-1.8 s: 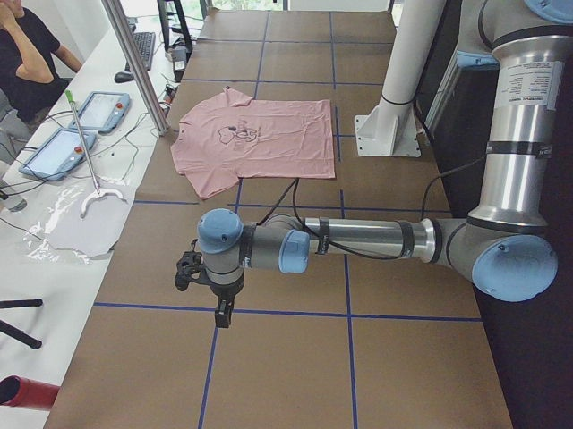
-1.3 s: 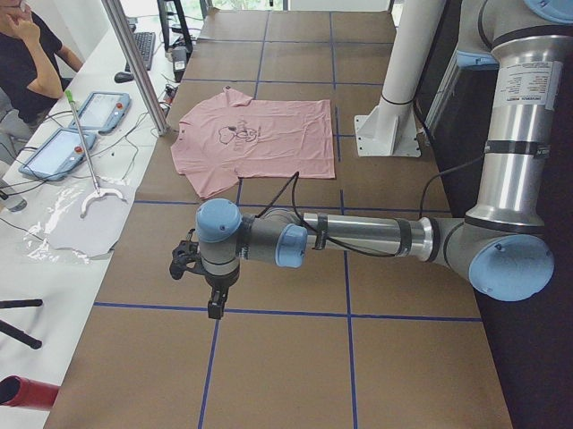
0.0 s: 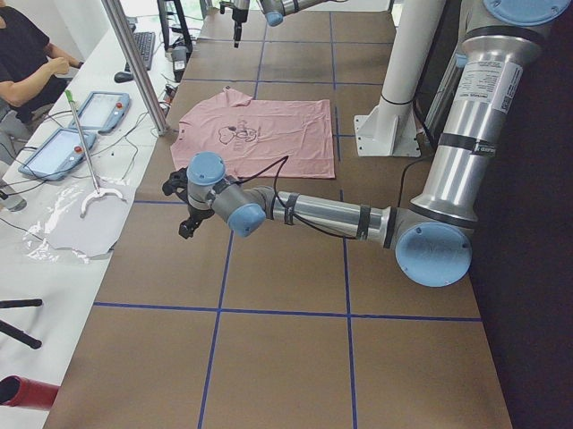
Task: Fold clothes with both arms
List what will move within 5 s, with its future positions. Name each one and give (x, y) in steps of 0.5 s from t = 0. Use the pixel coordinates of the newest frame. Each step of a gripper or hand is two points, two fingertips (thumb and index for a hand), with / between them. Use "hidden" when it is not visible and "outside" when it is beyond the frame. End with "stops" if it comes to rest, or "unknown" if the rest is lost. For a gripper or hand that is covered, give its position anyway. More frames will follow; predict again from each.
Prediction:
hand on the left: (64, 60)/(70, 64) (85, 59)/(91, 62) (93, 63)/(99, 65) (99, 67)/(106, 70) stops
hand on the right: outside (81, 65)/(87, 69) (90, 66)/(95, 70) (99, 67)/(105, 71) (107, 68)/(114, 72) (108, 68)/(114, 73) (103, 65)/(109, 68) (73, 39)/(74, 36) (43, 13)/(40, 5) stops
robot's left gripper: (190, 234)/(210, 214) (188, 224)/(207, 206) (186, 220)/(204, 200) (187, 221)/(205, 202) (187, 222)/(205, 203) (187, 222)/(205, 203) (186, 222)/(205, 202) (184, 223)/(202, 203) (183, 224)/(202, 204) (183, 221)/(200, 200) (189, 202)/(199, 180)
robot's right gripper: (237, 48)/(236, 41) (229, 76)/(228, 68) (231, 92)/(229, 83) (230, 94)/(228, 86) (229, 94)/(227, 87) (227, 92)/(226, 91) (223, 90)/(223, 90) (222, 102)/(222, 102) (213, 109)/(213, 109) (216, 116)/(216, 109) (229, 102)/(232, 92)

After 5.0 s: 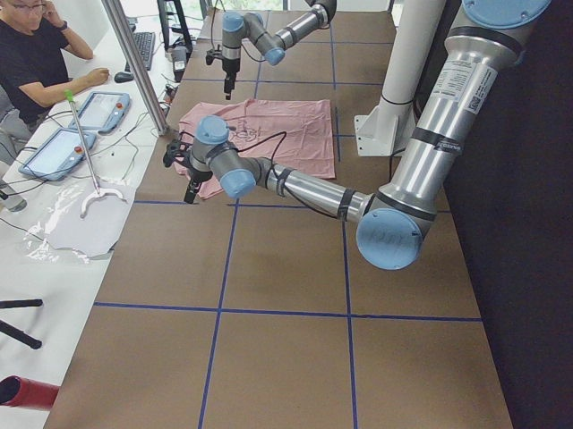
robot's left gripper: (189, 201)/(200, 180) (201, 191)/(205, 172) (201, 199)/(206, 181) (201, 200)/(206, 182) (200, 201)/(204, 185) (200, 201)/(203, 192) (201, 193)/(201, 193) (203, 168)/(203, 168) (213, 144)/(213, 144) (211, 143)/(211, 142) (216, 138)/(216, 128)
robot's right gripper: (229, 101)/(232, 92) (238, 74)/(242, 65) (244, 60)/(244, 50) stops

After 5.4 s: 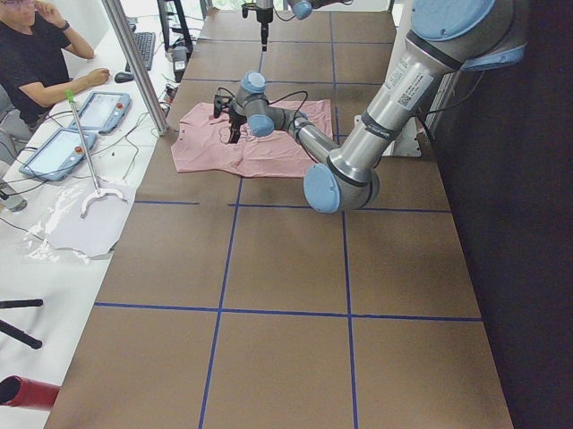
hand on the right: (39, 12)/(35, 3) (44, 12)/(41, 2) (49, 12)/(47, 1) (47, 11)/(44, 1) (43, 11)/(39, 2) (51, 20)/(49, 13) (91, 54)/(95, 56) (107, 67)/(114, 72) stops
robot's left gripper: (230, 143)/(231, 125) (252, 144)/(255, 125) (257, 146)/(261, 127) (258, 146)/(261, 127) (258, 149)/(261, 130) (258, 149)/(261, 130) (258, 147)/(261, 128) (258, 146)/(262, 127) (258, 147)/(261, 128) (271, 155)/(271, 136) (316, 166)/(309, 149)
robot's right gripper: (265, 53)/(265, 44) (294, 65)/(295, 57) (317, 88)/(317, 79) (326, 99)/(325, 89) (325, 108)/(324, 98) (324, 107)/(324, 97) (324, 107)/(324, 98) (324, 104)/(324, 103) (324, 103)/(324, 102) (324, 99)/(324, 99) (322, 97)/(322, 97)

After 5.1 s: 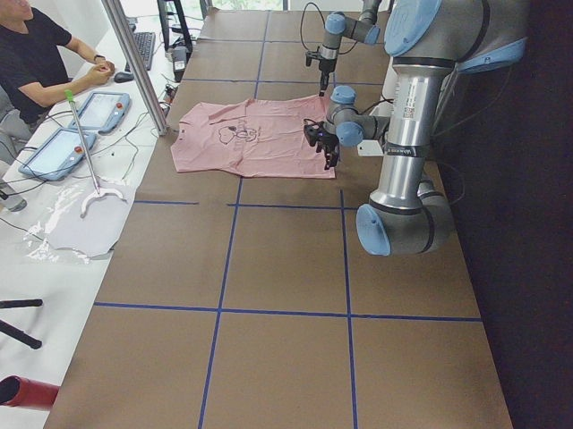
pink printed T-shirt: (254, 139) (254, 139) (254, 139) (254, 138) (254, 138) (258, 136) (265, 132) (284, 129) (281, 131) (271, 133) (263, 135)
robot's left gripper: (324, 169)/(317, 153) (333, 180)/(325, 165) (333, 182)/(325, 168) (332, 181)/(326, 171) (329, 175)/(329, 174) (330, 168)/(330, 167) (337, 143)/(336, 142) (362, 126)/(361, 125) (348, 122)/(348, 122) (302, 133)/(302, 132) (252, 145)/(251, 144)
robot's right gripper: (322, 97)/(322, 97) (321, 97)/(321, 97) (321, 97)/(321, 97) (321, 97)/(321, 97) (321, 97)/(321, 97) (321, 93)/(321, 93) (332, 79)/(332, 79) (351, 70)/(351, 70) (327, 75)/(327, 75) (289, 72)/(289, 72) (256, 81)/(256, 81)

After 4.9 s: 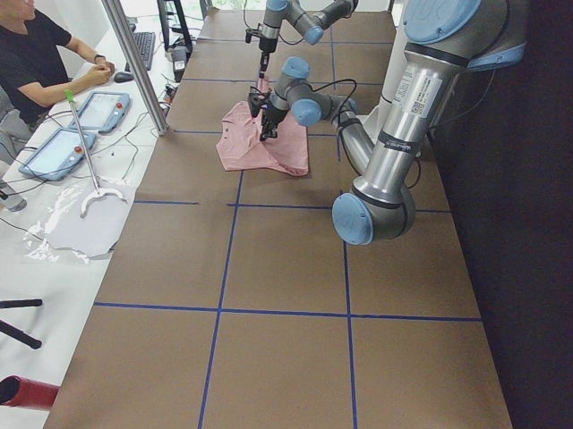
robot's left gripper: (264, 140)/(264, 139) (233, 163)/(233, 162) (228, 169)/(228, 169) (227, 163)/(227, 162) (228, 167)/(226, 154) (231, 156)/(228, 138) (234, 145)/(231, 126) stops
robot's right gripper: (263, 79)/(263, 78) (243, 90)/(243, 90) (237, 93)/(237, 93) (235, 93)/(235, 93) (238, 95)/(239, 90) (263, 93)/(266, 86) (281, 102)/(285, 94) (287, 107)/(291, 98) (290, 108)/(293, 100) stops

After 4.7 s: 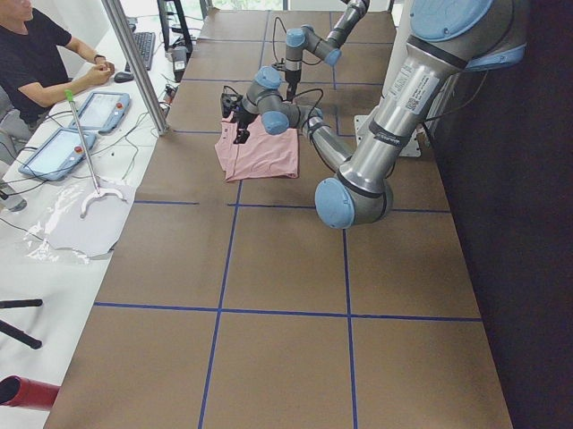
pink printed T-shirt: (259, 140) (259, 140) (259, 140) (266, 136) (281, 129) (295, 122) (304, 118) stops
robot's left gripper: (235, 144)/(233, 124) (235, 144)/(233, 125) (235, 144)/(233, 125) (235, 142)/(233, 123) (238, 140)/(236, 120) (252, 136)/(250, 117) (289, 139)/(282, 122) (313, 156)/(303, 142) (322, 159)/(312, 146) (322, 160)/(313, 149) (317, 155)/(316, 154)
robot's right gripper: (291, 108)/(293, 101) (292, 108)/(294, 102) (293, 105)/(294, 104) (305, 98)/(305, 97) (340, 91)/(340, 90) (350, 86)/(350, 82) (326, 79)/(330, 71) (309, 70)/(314, 64) stops

